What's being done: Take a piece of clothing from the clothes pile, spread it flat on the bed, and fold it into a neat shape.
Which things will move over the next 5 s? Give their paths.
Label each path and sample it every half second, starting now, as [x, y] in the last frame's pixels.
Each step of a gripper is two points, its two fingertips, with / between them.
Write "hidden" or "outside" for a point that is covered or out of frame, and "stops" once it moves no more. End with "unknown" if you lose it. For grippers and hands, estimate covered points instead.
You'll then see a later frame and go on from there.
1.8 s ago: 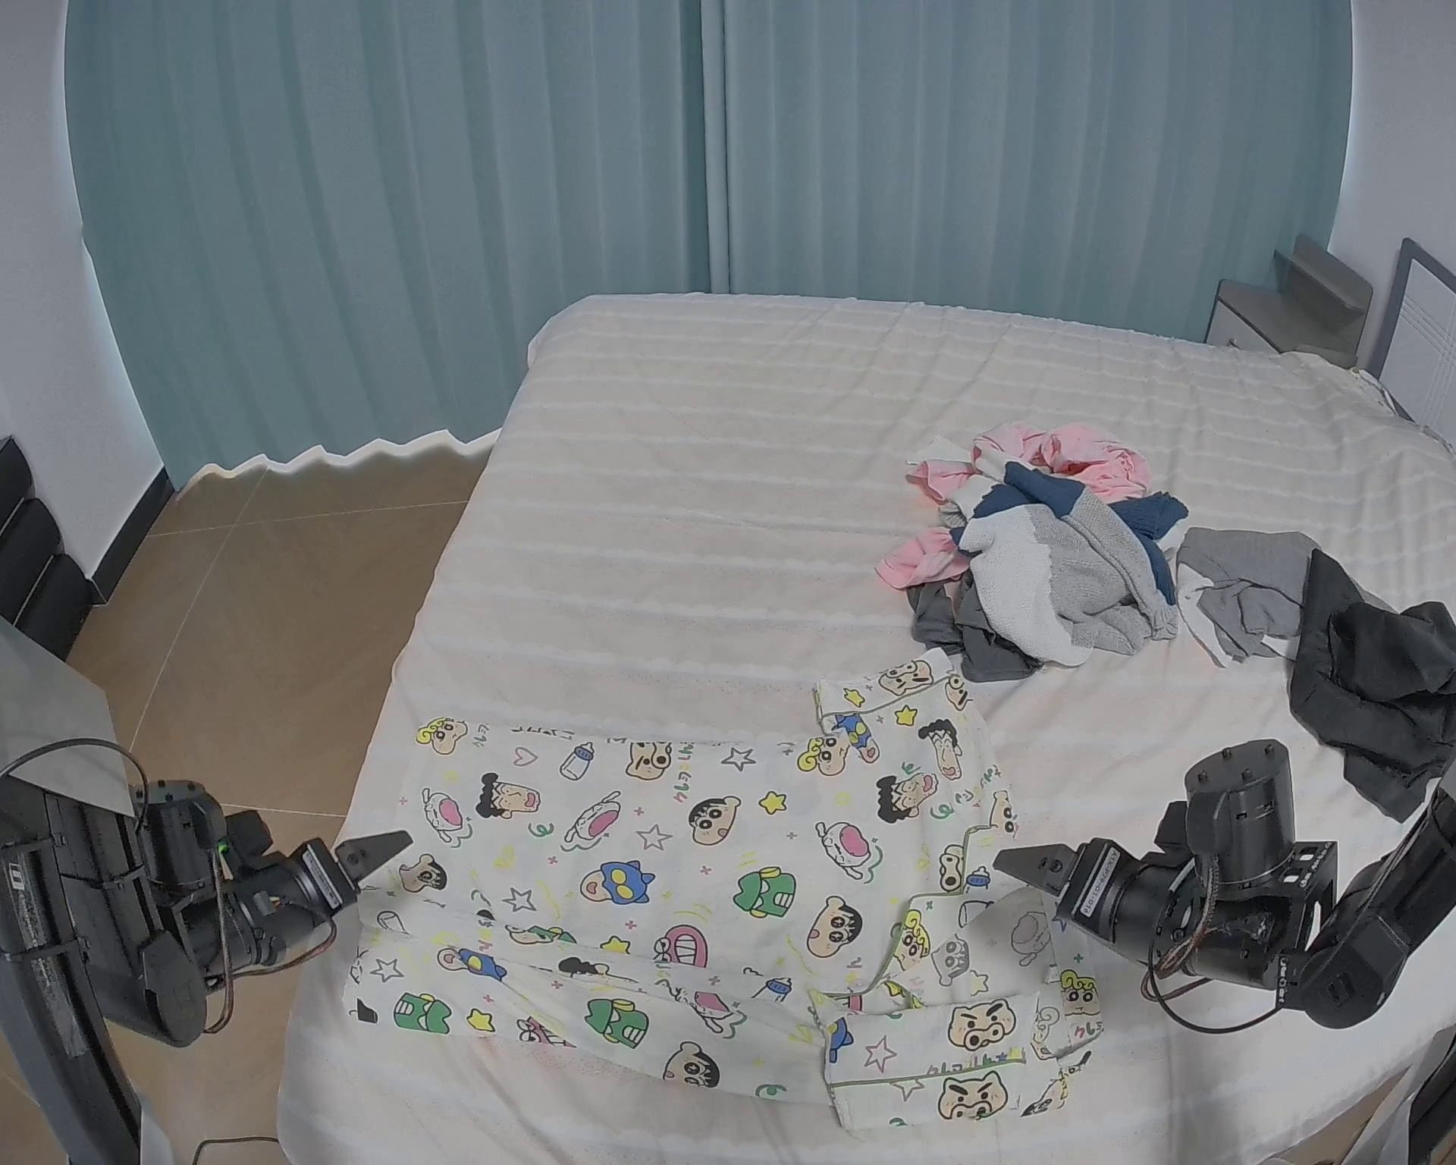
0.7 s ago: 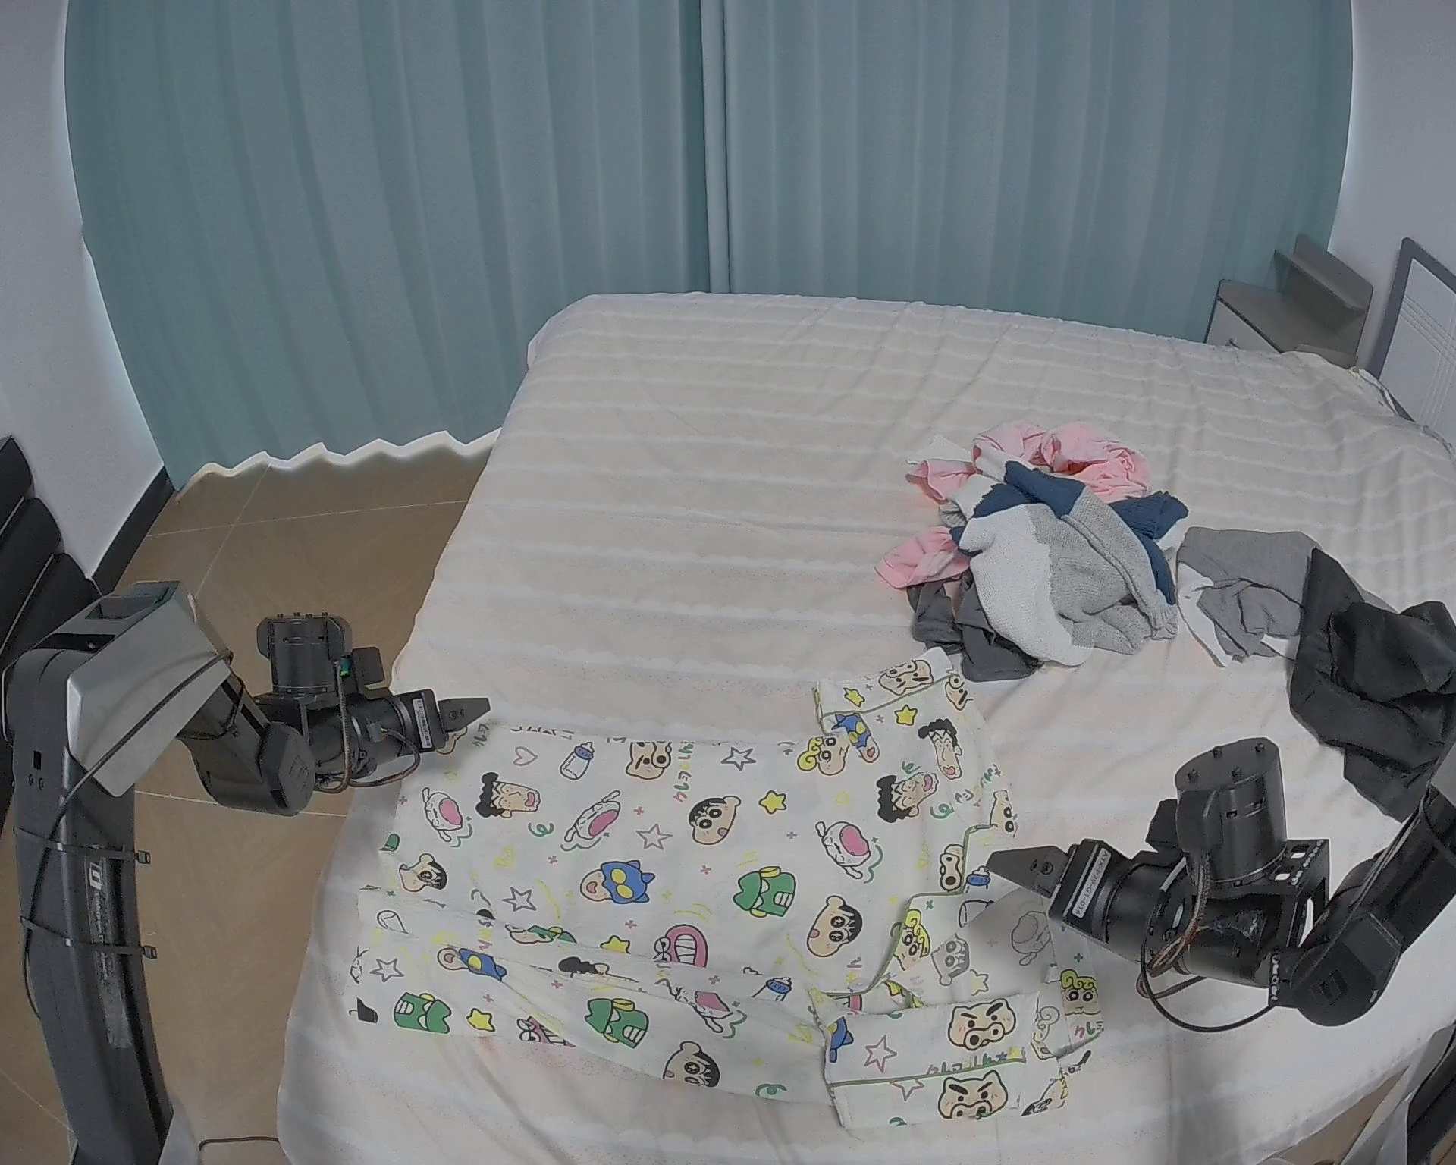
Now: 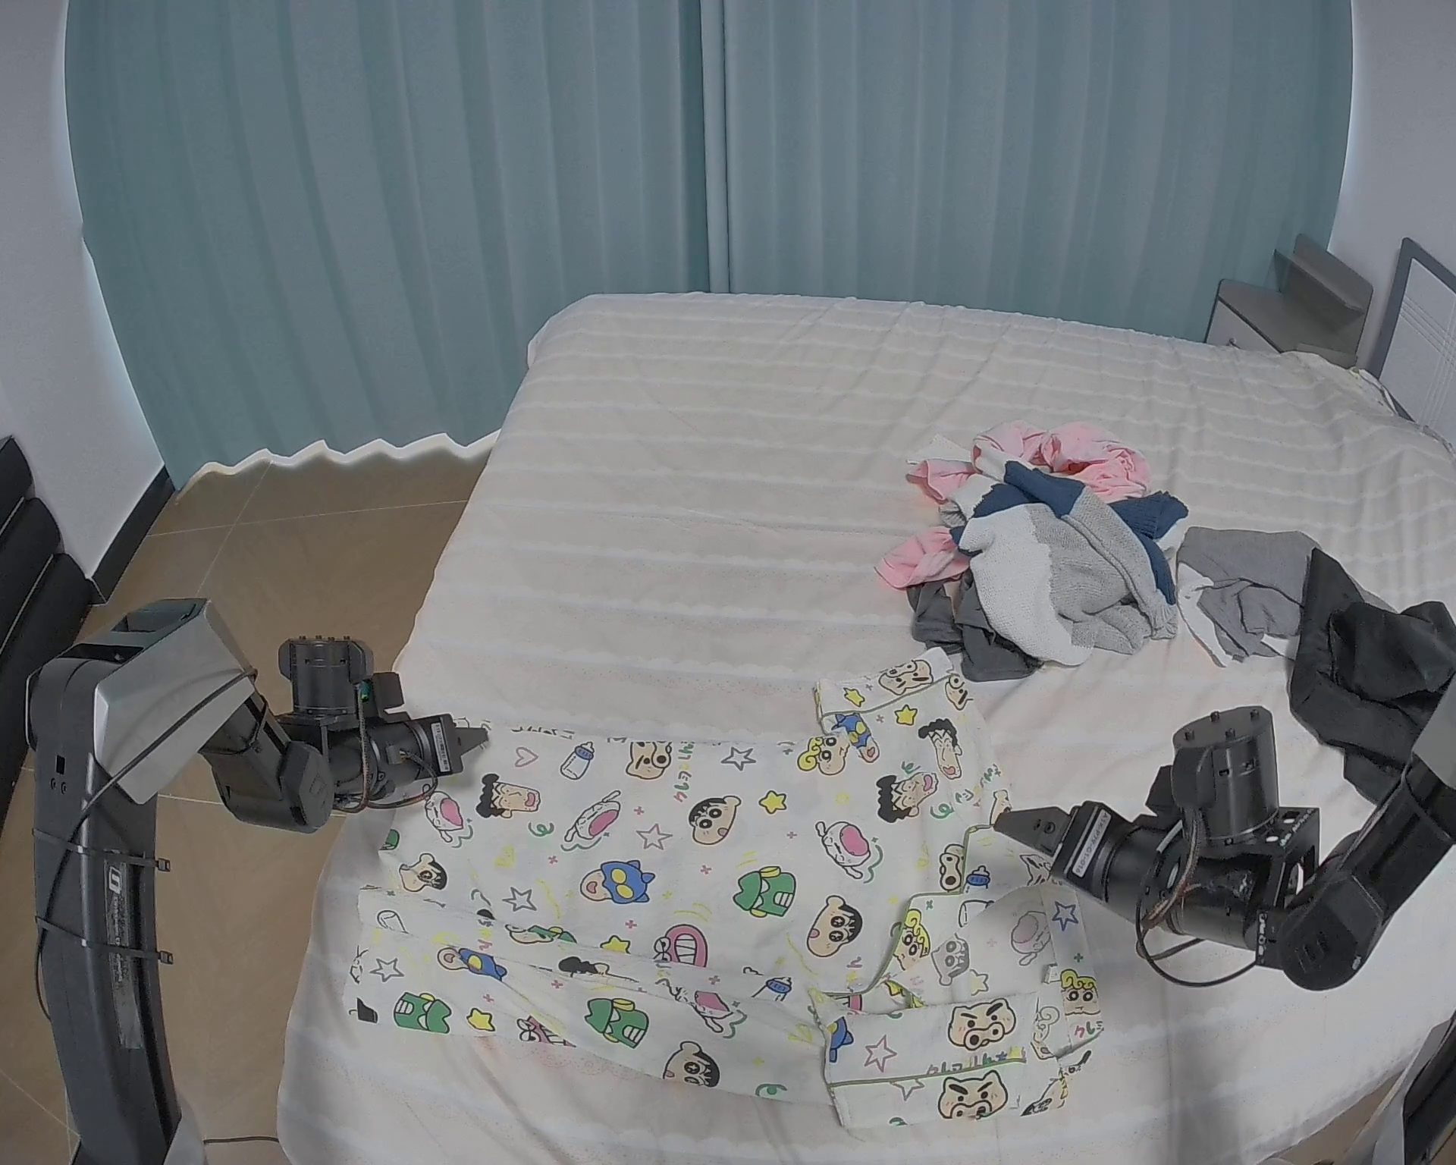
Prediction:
white cartoon-print pajama shirt: [742, 899] [737, 896] [733, 891] [730, 887] [728, 881] [724, 875] [723, 887] [727, 930] [726, 951] stops
robot's left gripper: [442, 736]/[478, 730] [443, 714]/[446, 713] [426, 676]/[429, 675] [425, 672]/[428, 671] [421, 658]/[425, 657] [403, 634]/[407, 633] [380, 661]/[383, 660] [375, 728]/[378, 728] [385, 818]/[389, 819] [387, 867]/[391, 868] [376, 882]/[411, 887]
robot's right gripper: [1001, 810]/[1080, 861] [979, 700]/[1056, 747] [916, 687]/[991, 724] [923, 703]/[937, 710] [950, 679]/[953, 680] [972, 652]/[975, 654] [991, 687]/[994, 688] [1016, 794]/[1019, 795] [1020, 917]/[1023, 917] [1025, 955]/[1028, 954] [1025, 962]/[1035, 961]

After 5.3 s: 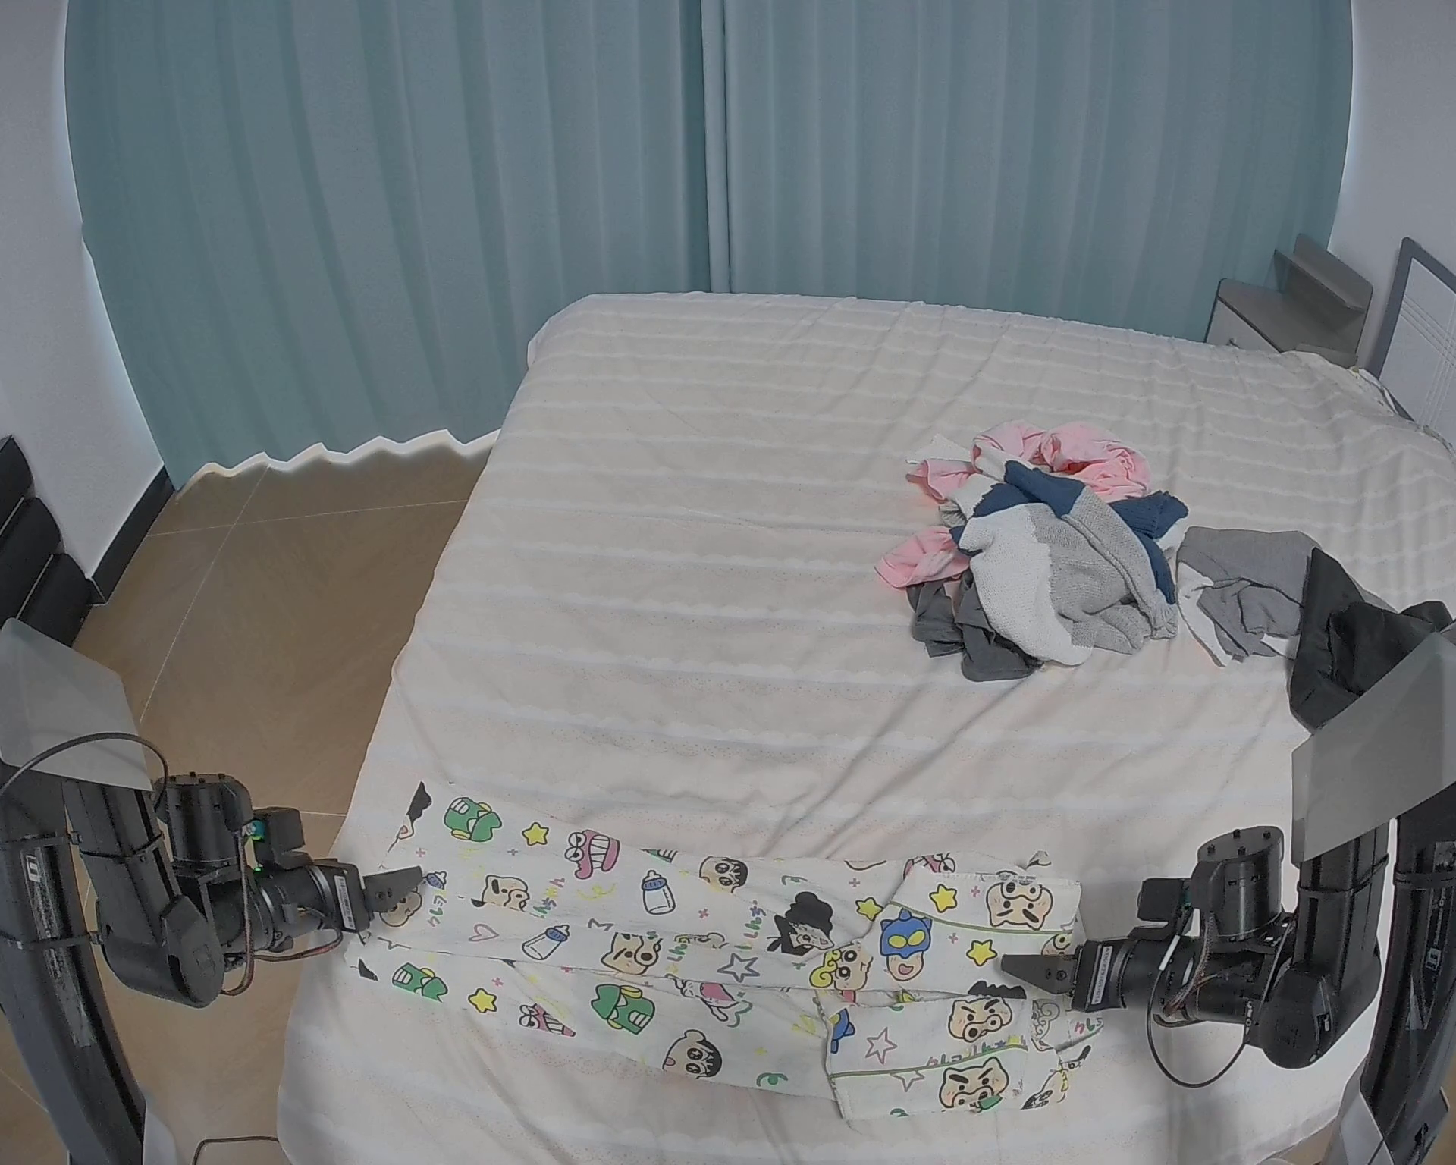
white cartoon-print pajama shirt: [726, 958] [726, 958] [726, 958] [728, 957] [730, 956] [730, 956] [730, 956] [730, 956] [730, 956] [726, 954] [695, 947]
robot's left gripper: [333, 863]/[411, 870] [306, 841]/[360, 804] [314, 874]/[359, 832] [310, 877]/[355, 835] [306, 878]/[359, 850] [324, 849]/[385, 838] [373, 860]/[446, 860] [393, 843]/[469, 857] [405, 870]/[481, 890] [448, 893]/[452, 894] [394, 886]/[399, 887]
robot's right gripper: [1007, 952]/[1083, 945] [1040, 882]/[1114, 881] [1018, 868]/[1064, 867] [1029, 835]/[1033, 835] [1009, 835]/[1020, 834] [1024, 824]/[1109, 828] [1150, 737]/[1233, 760] [1181, 718]/[1257, 754] stops

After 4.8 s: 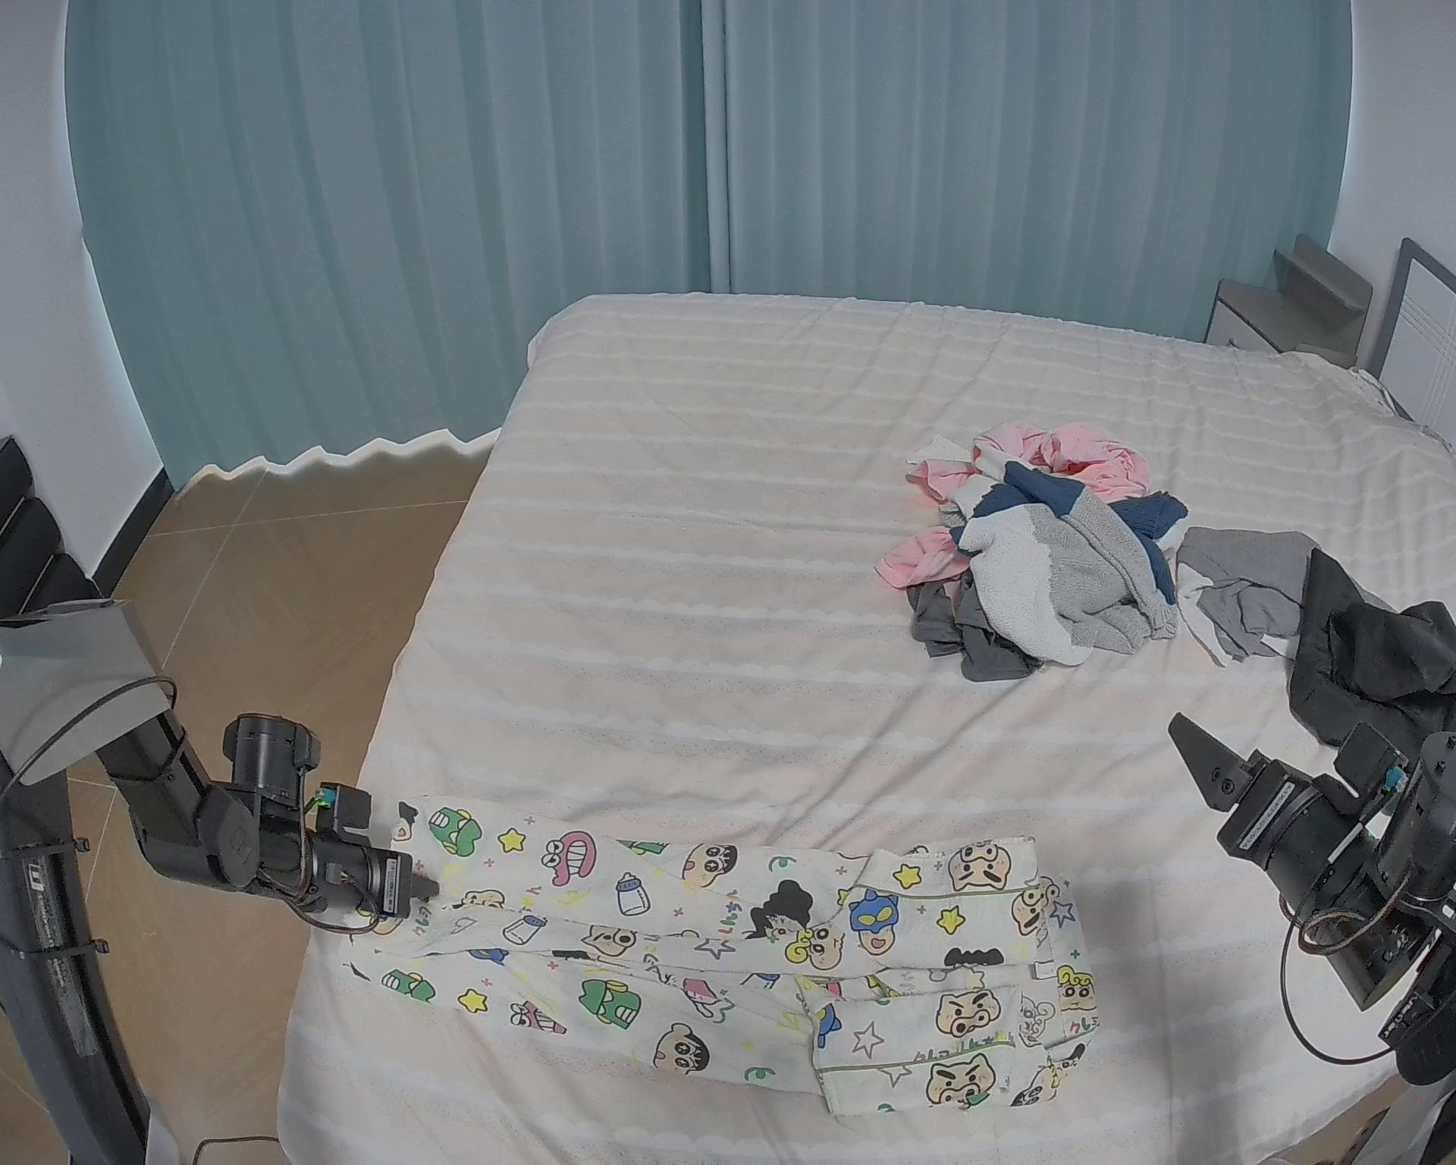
white cartoon-print pajama shirt: [719, 951] [660, 940] [583, 925] [540, 917] [583, 920] [630, 925] [655, 933] [666, 937] stops
robot's left gripper: [424, 882]/[428, 883] [335, 859]/[340, 860] [252, 822]/[256, 822] [214, 797]/[217, 796] [330, 776]/[335, 775] [553, 785]/[560, 784] [707, 849]/[715, 849] [691, 859]/[787, 851] [651, 784]/[774, 752] [402, 866]/[479, 816] [345, 962]/[395, 910]
robot's right gripper: [1185, 710]/[1257, 749] [1185, 710]/[1257, 749] [1186, 709]/[1258, 748] [1187, 708]/[1258, 748] [1188, 708]/[1259, 747] [1188, 707]/[1259, 747] [1186, 709]/[1258, 748] [1186, 709]/[1258, 748] [1182, 711]/[1254, 750] [995, 757]/[1088, 767] [793, 908]/[897, 911]

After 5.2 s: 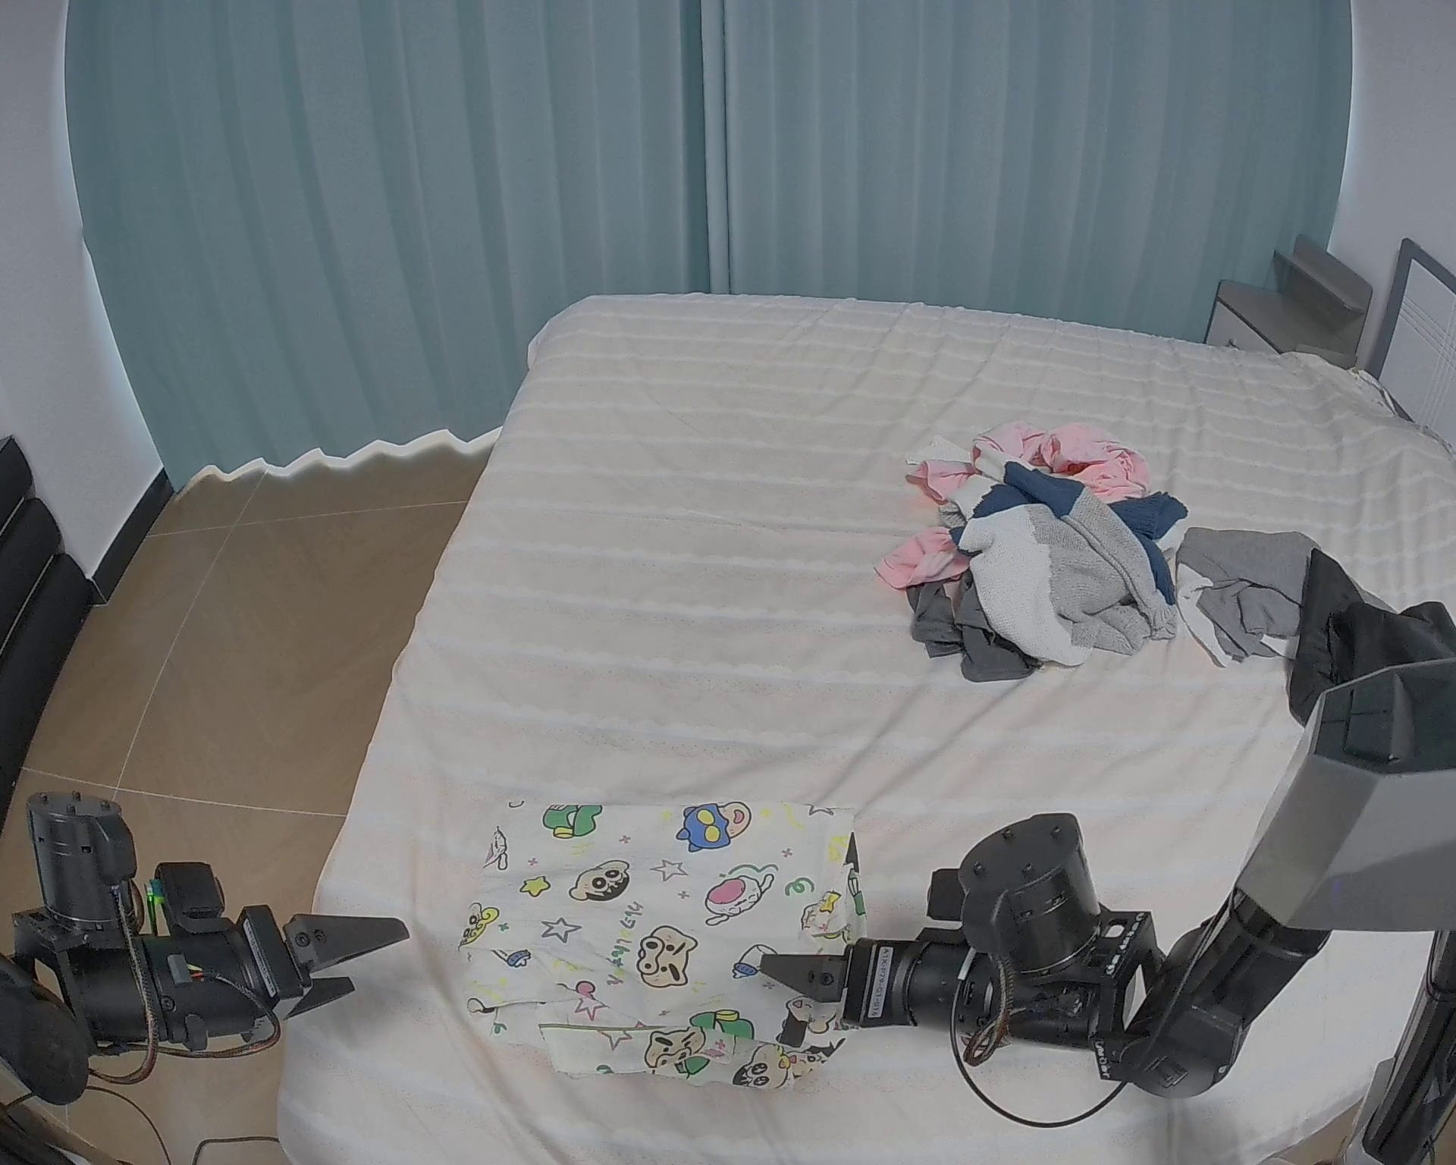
white cartoon-print pajama shirt: [667, 937] [667, 937] [667, 937] [667, 937] [667, 937] [667, 937] [667, 937] [667, 927] [669, 874] [671, 819] [671, 819]
robot's right gripper: [765, 947]/[869, 951] [728, 964]/[834, 968] [725, 938]/[828, 941] [724, 927]/[820, 932] [798, 947]/[802, 947] [846, 940]/[850, 940] [829, 974]/[843, 973] [766, 1001]/[870, 994] [726, 983]/[831, 976] [716, 910]/[821, 910] [711, 869]/[813, 875]

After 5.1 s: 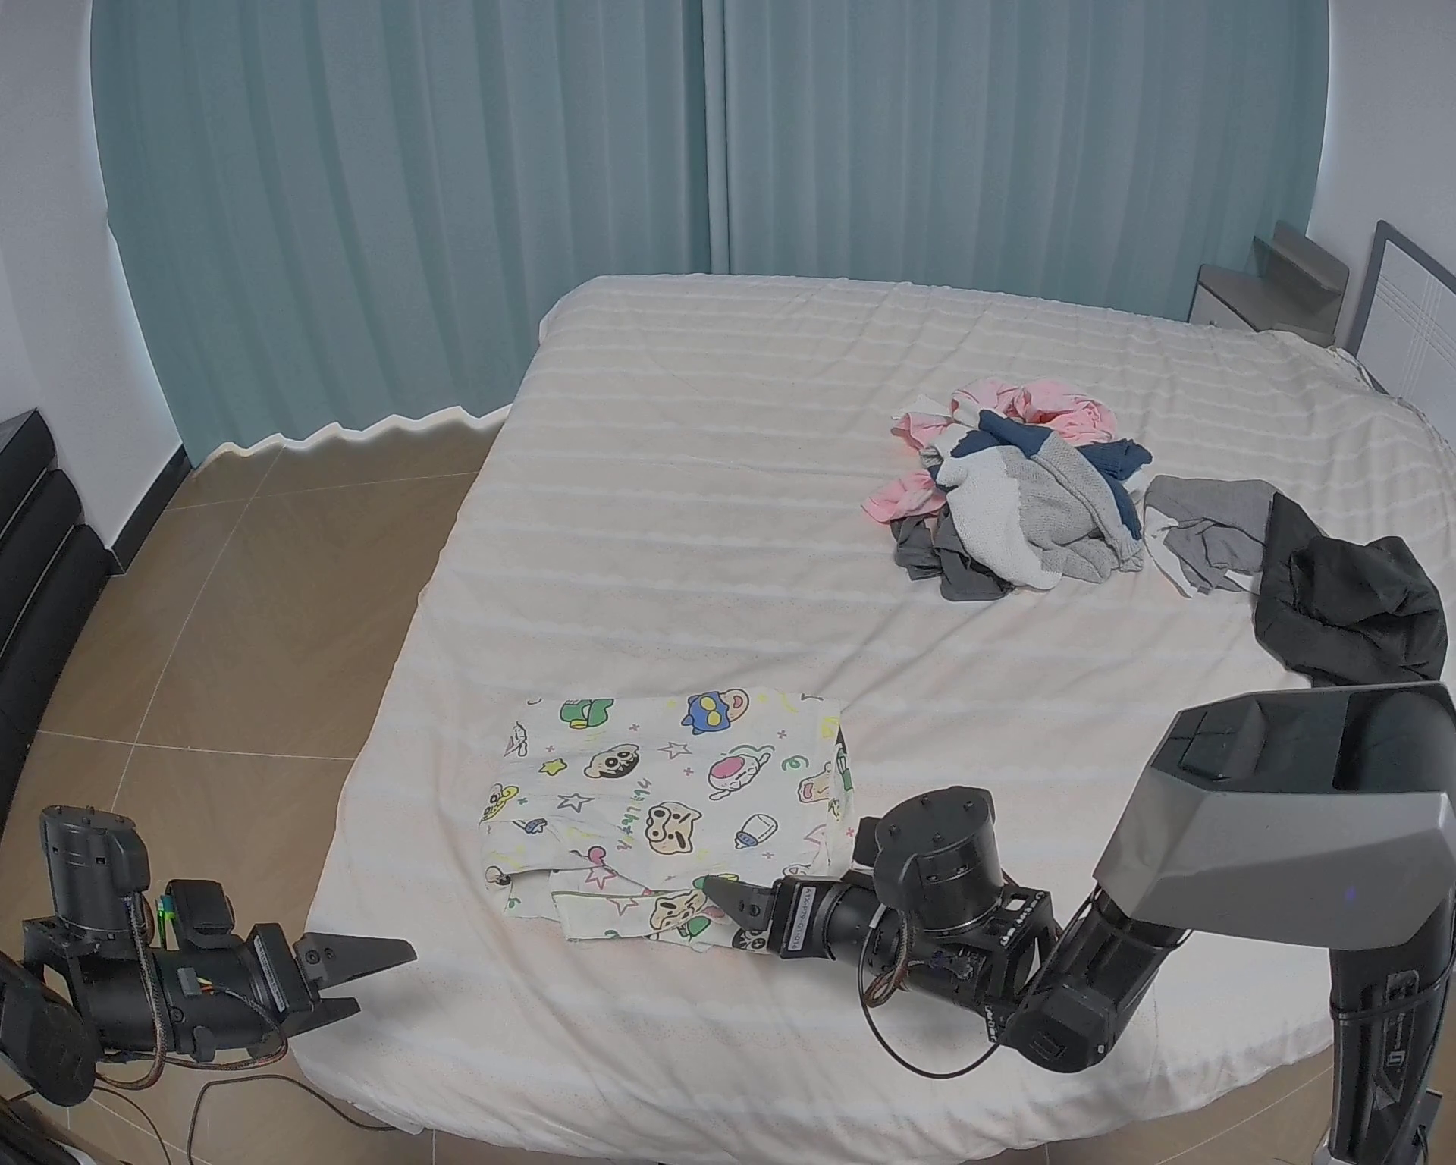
robot's right gripper: [709, 868]/[810, 874] [691, 858]/[790, 866] [768, 869]/[772, 869] [793, 874]/[797, 874] [823, 895]/[827, 896] [843, 927]/[847, 927] [825, 865]/[921, 868] [807, 713]/[901, 737] [772, 697]/[860, 724] [827, 713]/[831, 714] [836, 711]/[848, 714]

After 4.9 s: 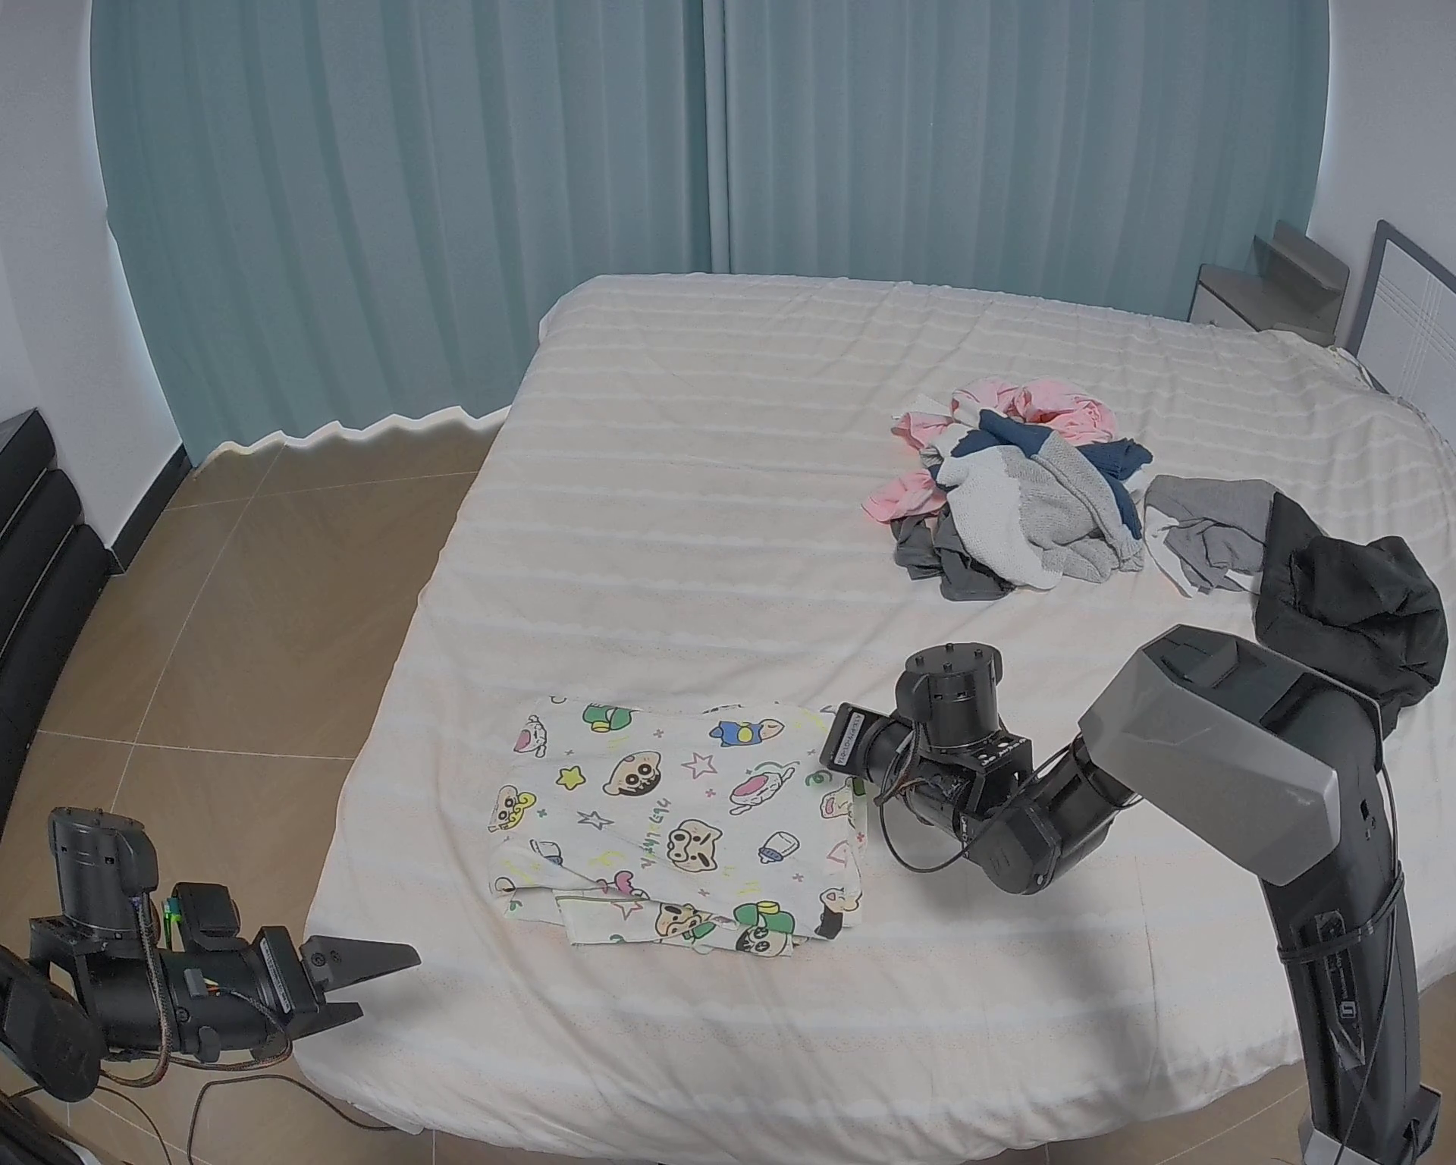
white cartoon-print pajama shirt: [685, 824] [684, 836] [683, 848] [682, 869] [681, 896] [680, 901] [679, 901] [677, 901] [680, 887] [714, 867] [735, 862]
robot's left gripper: [356, 1007]/[408, 957] [337, 906]/[397, 853] [373, 836]/[445, 785] [403, 831]/[477, 790] [462, 866]/[542, 843] [490, 867]/[568, 846] [520, 869]/[597, 842] [554, 872]/[562, 869] [555, 843]/[564, 840] [583, 796]/[592, 791] [606, 791]/[616, 787]
robot's right gripper: [838, 710]/[843, 711] [811, 723]/[904, 741] [816, 790]/[914, 800] [816, 794]/[912, 810] [801, 851]/[897, 860] [780, 877]/[874, 891] [747, 874]/[841, 887] [778, 872]/[785, 873] [791, 834]/[798, 835] [829, 815]/[836, 817] [851, 805]/[858, 806]

